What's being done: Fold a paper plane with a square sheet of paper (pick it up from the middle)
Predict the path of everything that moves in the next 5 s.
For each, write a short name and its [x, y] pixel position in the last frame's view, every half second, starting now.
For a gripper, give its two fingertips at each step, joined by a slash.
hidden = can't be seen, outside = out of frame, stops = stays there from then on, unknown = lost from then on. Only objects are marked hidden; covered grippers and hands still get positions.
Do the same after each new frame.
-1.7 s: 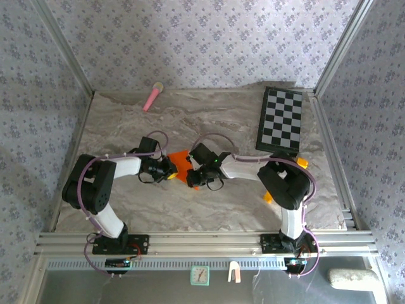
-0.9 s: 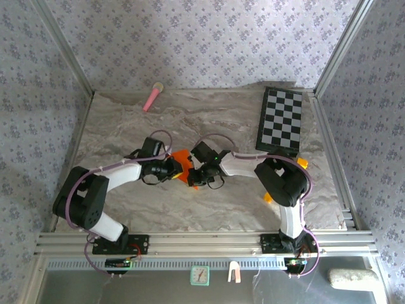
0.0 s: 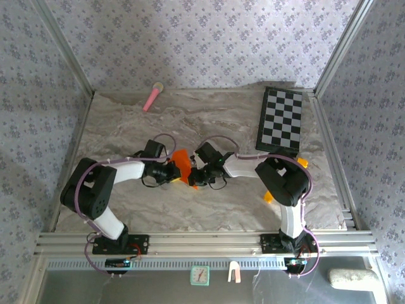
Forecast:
robot's left gripper: [179, 177]/[180, 177] [167, 171]/[168, 171] [161, 163]/[163, 161] [167, 174]/[172, 168] [172, 177]/[177, 170] [174, 175]/[178, 170] [171, 177]/[175, 172] [174, 174]/[177, 171] [176, 172]/[178, 170] [176, 171]/[177, 170] [177, 168]/[177, 167]
robot's right gripper: [191, 185]/[191, 185] [190, 184]/[190, 184] [188, 181]/[190, 181] [188, 175]/[190, 175] [191, 176]/[194, 176] [192, 176]/[194, 175] [192, 175]/[194, 175] [192, 175]/[194, 175] [192, 175]/[194, 175] [190, 175]/[194, 175] [193, 172]/[199, 169]

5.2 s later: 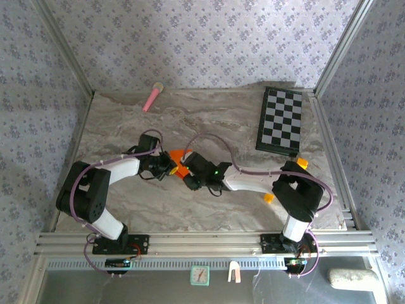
robot's left gripper: [177, 169]/[177, 168] [176, 168]/[176, 168] [175, 168]/[176, 167] [175, 168]/[176, 167] [166, 168]/[168, 165] [173, 175]/[175, 171] [175, 172]/[179, 166] stops

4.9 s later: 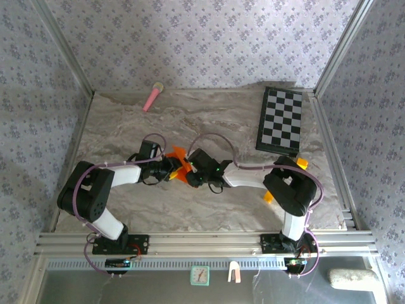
robot's left gripper: [177, 173]/[182, 167] [177, 173]/[182, 167] [176, 173]/[180, 169] [175, 172]/[178, 169] [177, 172]/[182, 167] [180, 170]/[186, 165] [179, 173]/[185, 167] [178, 173]/[183, 168] [178, 173]/[184, 168] [178, 172]/[185, 166] [181, 165]/[185, 162]

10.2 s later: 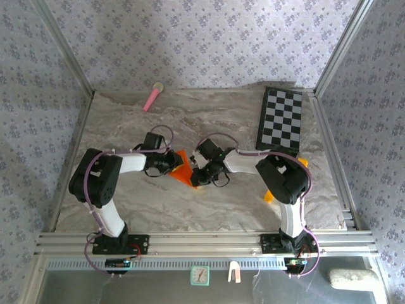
robot's right gripper: [194, 185]/[194, 185] [194, 185]/[195, 184] [193, 172]/[196, 172] [192, 173]/[196, 173] [193, 175]/[195, 175] [192, 174]/[195, 174] [192, 174]/[195, 174] [191, 173]/[193, 173] [193, 174]/[194, 174] stops

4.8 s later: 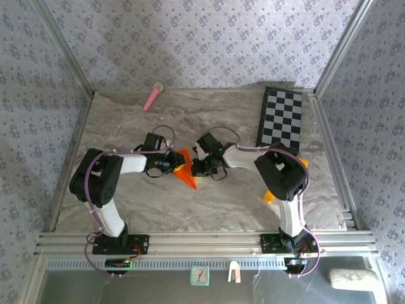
robot's left gripper: [184, 165]/[186, 163] [184, 166]/[186, 164] [184, 166]/[186, 164] [184, 166]/[186, 164] [184, 166]/[186, 164] [185, 167]/[187, 165] [185, 167]/[187, 165] [184, 165]/[186, 163] [173, 153]/[176, 152] [167, 142]/[170, 140] [184, 161]/[186, 160]
robot's right gripper: [194, 174]/[194, 174] [194, 172]/[197, 172] [189, 174]/[189, 174] [188, 177]/[188, 177] [189, 179]/[189, 179] [194, 186]/[194, 186] [196, 190]/[196, 190] [198, 191]/[198, 191] [198, 191]/[198, 191] [198, 189]/[198, 189] [196, 183]/[196, 183]

